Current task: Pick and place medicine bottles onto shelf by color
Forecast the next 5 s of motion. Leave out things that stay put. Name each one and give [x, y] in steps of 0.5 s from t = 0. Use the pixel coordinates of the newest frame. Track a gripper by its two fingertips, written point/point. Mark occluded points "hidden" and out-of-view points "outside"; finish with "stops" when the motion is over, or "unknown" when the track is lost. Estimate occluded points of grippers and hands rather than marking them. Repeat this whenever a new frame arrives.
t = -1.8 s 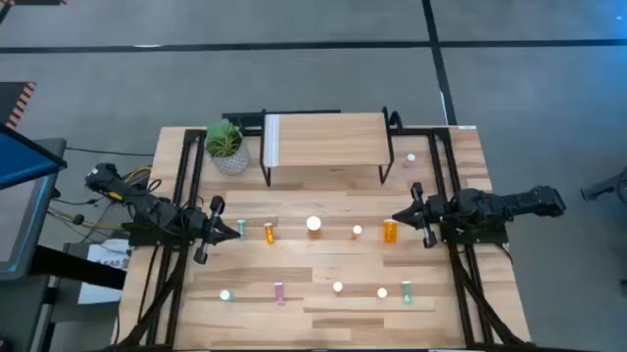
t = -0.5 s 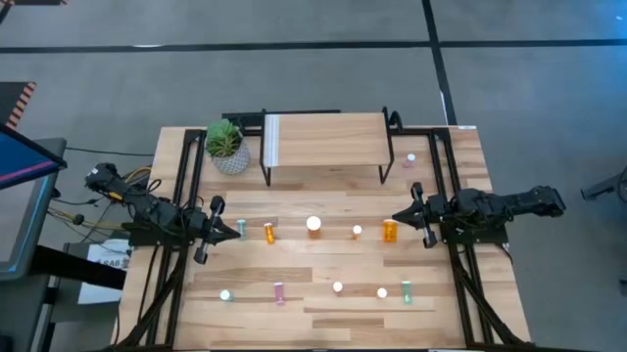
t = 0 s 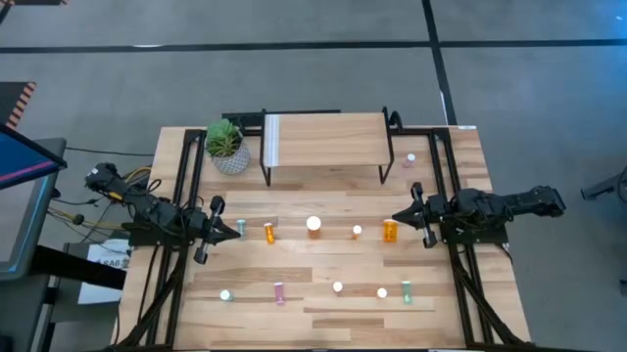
robot's left gripper: [240, 237]/[240, 237] [240, 237]/[240, 237] [240, 237]/[240, 237] [240, 236]/[240, 236] [240, 236]/[240, 236] [240, 225]/[240, 225] [263, 216]/[263, 223] [305, 214]/[305, 227] [320, 216]/[319, 229] [317, 211]/[317, 224] [316, 208]/[315, 229]

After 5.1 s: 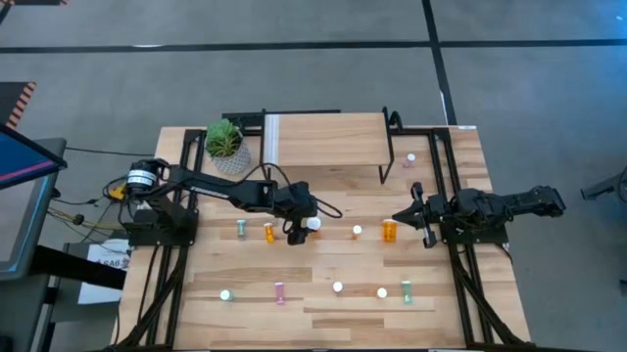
large orange pill bottle: [313, 227] [313, 227] [313, 227] [313, 227] [315, 224] [313, 200] [296, 141] [286, 115] [285, 120] stops
robot's left gripper: [316, 210]/[315, 230] [312, 211]/[312, 230] [312, 212]/[311, 231] [312, 216]/[311, 229] [313, 217]/[312, 228] [314, 191]/[314, 203] [298, 130]/[301, 142] [279, 109]/[284, 118] [278, 114]/[283, 123] [278, 113]/[284, 124] [274, 112]/[281, 123]

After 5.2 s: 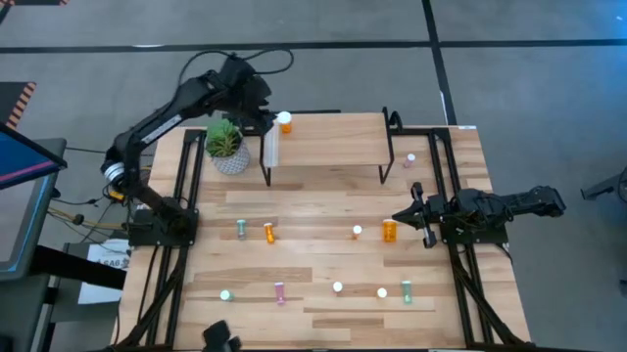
robot's left gripper: [268, 106]/[275, 118] [258, 155]/[262, 168] [255, 187]/[256, 201] [261, 189]/[261, 203] [269, 191]/[267, 206] [272, 199]/[269, 214] [272, 187]/[272, 202] [271, 176]/[273, 191] stops
robot's right gripper: [393, 220]/[392, 217] [393, 220]/[392, 217] [393, 220]/[392, 217] [393, 220]/[392, 217] [394, 216]/[393, 214] [400, 188]/[400, 186] [420, 161]/[424, 159] [418, 153]/[429, 149] [410, 156]/[421, 153] stops

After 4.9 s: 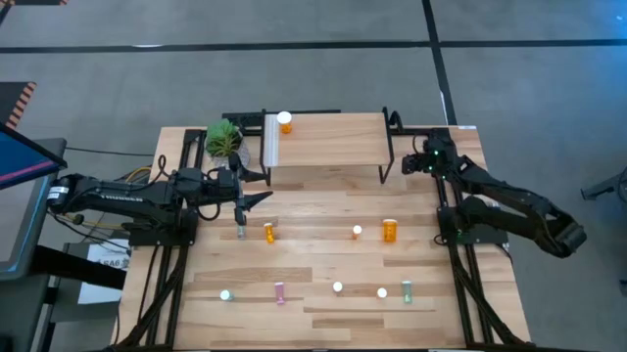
robot's left gripper: [271, 177]/[273, 192] [271, 177]/[273, 192] [271, 177]/[273, 192] [271, 177]/[273, 192] [271, 178]/[273, 192] [272, 179]/[273, 194] [273, 185]/[273, 200] [289, 197]/[288, 212] [292, 205]/[290, 220] [291, 213]/[289, 229] [290, 215]/[288, 231]
robot's right gripper: [407, 156]/[416, 155] [408, 158]/[418, 155] [409, 157]/[417, 156] [409, 158]/[415, 157] [406, 157]/[411, 155] [402, 157]/[408, 156] [389, 171]/[394, 168] [394, 180]/[398, 175] [385, 209]/[386, 201] [366, 252]/[364, 242] [346, 289]/[343, 270]

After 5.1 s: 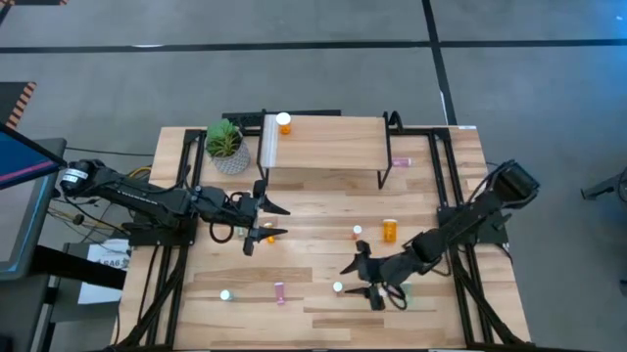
small pink pill bottle: [337, 289] [337, 289] [337, 288] [336, 284] [332, 233] [325, 168] [319, 138] [316, 127] [313, 120] [313, 124] [312, 125]
robot's left gripper: [290, 215]/[288, 231] [290, 215]/[288, 231] [290, 215]/[288, 231] [290, 215]/[288, 231] [280, 202]/[280, 217] [277, 199]/[277, 215] [275, 193]/[276, 209] [266, 186]/[268, 201] stops
robot's right gripper: [345, 292]/[341, 273] [341, 297]/[337, 279] [339, 293]/[336, 279] [337, 287]/[335, 279] [328, 239]/[327, 230] [323, 166]/[324, 158] [311, 130]/[313, 123] [307, 125]/[309, 119] [312, 121]/[315, 115] [311, 125]/[314, 118] [310, 127]/[315, 117]

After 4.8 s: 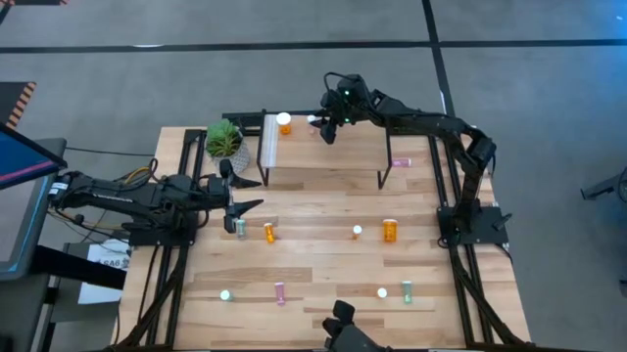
large orange pill bottle: [390, 231] [390, 231] [390, 231] hidden hidden [384, 233] [385, 232] [368, 223] [350, 212] [340, 202] [332, 201]
robot's left gripper: [262, 185]/[264, 200] [262, 185]/[264, 200] [262, 185]/[264, 200] [262, 186]/[263, 201] [267, 190]/[267, 204] [268, 191]/[268, 206] [268, 192]/[268, 207] [285, 195]/[283, 212] [317, 193]/[314, 216] [331, 186]/[328, 210] [328, 189]/[324, 212]
robot's right gripper: [310, 126]/[314, 117] [317, 129]/[321, 118] [349, 168]/[352, 157] [376, 216]/[385, 208] [388, 228]/[400, 224] [384, 238]/[396, 234] [386, 243]/[395, 238] [366, 232]/[372, 223] [344, 219]/[348, 206] [337, 213]/[340, 199] [322, 213]/[325, 199]

